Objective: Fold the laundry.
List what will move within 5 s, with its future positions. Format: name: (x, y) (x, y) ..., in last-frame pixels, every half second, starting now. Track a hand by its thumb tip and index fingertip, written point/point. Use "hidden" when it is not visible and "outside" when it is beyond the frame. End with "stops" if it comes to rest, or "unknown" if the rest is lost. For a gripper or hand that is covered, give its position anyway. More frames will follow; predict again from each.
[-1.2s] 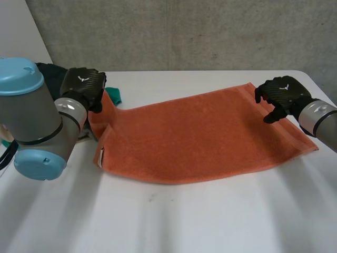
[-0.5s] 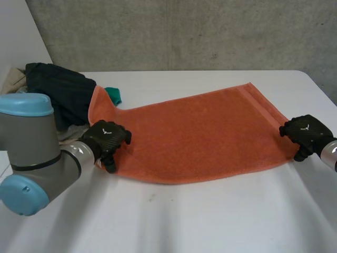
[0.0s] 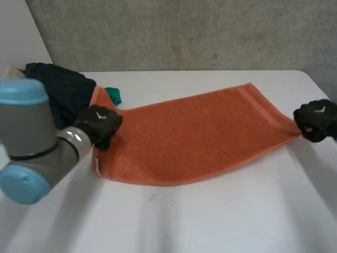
orange towel: (192, 136) (187, 134) (182, 133) (184, 128) (195, 122) (183, 126) (172, 129) (162, 132) (161, 132) (166, 133) (187, 143)
left robot hand: (104, 148)/(113, 135) (107, 173)/(120, 154) (111, 198)/(126, 174) (111, 163)/(122, 149) (96, 132)/(107, 119) (87, 112)/(95, 100) (79, 92)/(83, 82) (70, 78)/(72, 69) (63, 85)/(65, 75) (65, 101)/(69, 91) (77, 122)/(83, 111)
right robot hand: (308, 136)/(302, 129) (292, 122)/(288, 116) (276, 109)/(273, 103) (280, 116)/(276, 111) (309, 116)/(303, 109) (288, 142)/(279, 125) (268, 167)/(254, 141) (251, 188)/(235, 156) (246, 188)/(233, 162) (276, 154)/(267, 137) (327, 107)/(318, 99)

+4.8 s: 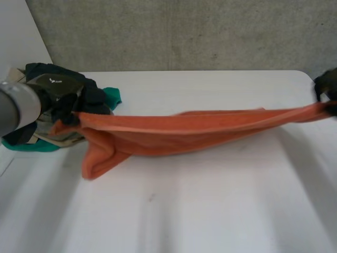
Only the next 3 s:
orange towel: (174, 133) (206, 157) (195, 1) (196, 110) (201, 124) (206, 138) (211, 150)
left robot hand: (73, 123)/(77, 112) (83, 120)/(91, 110) outside (96, 128)/(102, 115) (101, 129)/(110, 108) (106, 130)/(119, 101) (110, 131)/(125, 95)
right robot hand: (328, 110)/(319, 101) (325, 102)/(315, 95) outside (296, 127)/(290, 119) (298, 127)/(288, 108) (300, 127)/(287, 98) (302, 127)/(286, 90)

